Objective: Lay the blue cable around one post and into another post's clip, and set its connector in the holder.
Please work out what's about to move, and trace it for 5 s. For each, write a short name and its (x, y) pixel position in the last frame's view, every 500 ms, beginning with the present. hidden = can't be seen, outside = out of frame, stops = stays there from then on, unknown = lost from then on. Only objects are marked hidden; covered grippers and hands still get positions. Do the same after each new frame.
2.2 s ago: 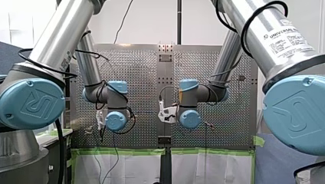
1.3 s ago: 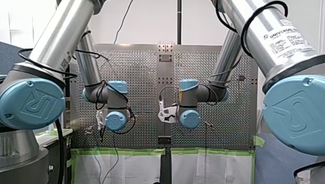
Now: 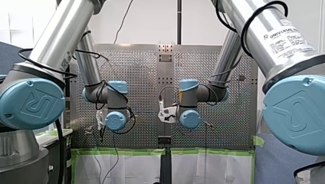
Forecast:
blue cable: (129, 130) (129, 130) (128, 134) (128, 136) (128, 136) (126, 134) (123, 128) (122, 119) (119, 111) (115, 102) (113, 94)
robot's left gripper: (128, 112) (128, 112) (127, 118) (127, 119) (127, 119) (126, 119) (122, 114) (121, 102) (118, 92) (109, 79) (106, 62)
robot's right gripper: (176, 109) (176, 109) (174, 118) (175, 125) (175, 125) (174, 123) (164, 107) (166, 89) (164, 78) (162, 68) (158, 60)

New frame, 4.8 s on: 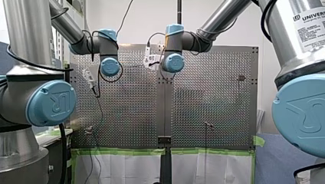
blue cable: (114, 97) (111, 89) (107, 85) (105, 83) (103, 81) (102, 79) (100, 80) (100, 84) (100, 87) (100, 89) (101, 90)
robot's left gripper: (108, 68) (103, 56) (100, 49) (94, 39) (89, 34) (88, 36) (81, 37) (84, 45) (85, 51) (87, 57) (90, 59)
robot's right gripper: (160, 64) (156, 55) (151, 44) (148, 39) (147, 33) (147, 37) (146, 42) (147, 44) (146, 50) (147, 53) (148, 57)

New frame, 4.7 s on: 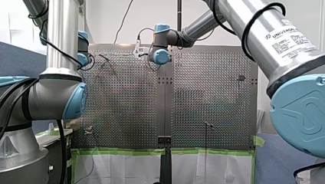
blue cable: (101, 89) (101, 91) (101, 92) (102, 94) (105, 96) (110, 97) (116, 98) (121, 100) (127, 102) (134, 106) (138, 108)
robot's left gripper: (88, 59) (90, 60) (91, 66) (94, 69) (95, 72) stops
robot's right gripper: (147, 54) (148, 60) (150, 64) (152, 73) (162, 81) (179, 89) (196, 95) (210, 101) (225, 113) (239, 135) (254, 140)

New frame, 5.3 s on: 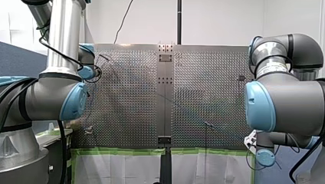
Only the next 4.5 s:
robot's left gripper: (96, 72) (96, 72) (96, 72) (97, 72) (98, 72) (99, 72) (100, 78) (100, 86) (97, 92) (95, 90)
robot's right gripper: (263, 148) (270, 161) (250, 154) (248, 137) (250, 125) (248, 125) (245, 125) (244, 125) stops

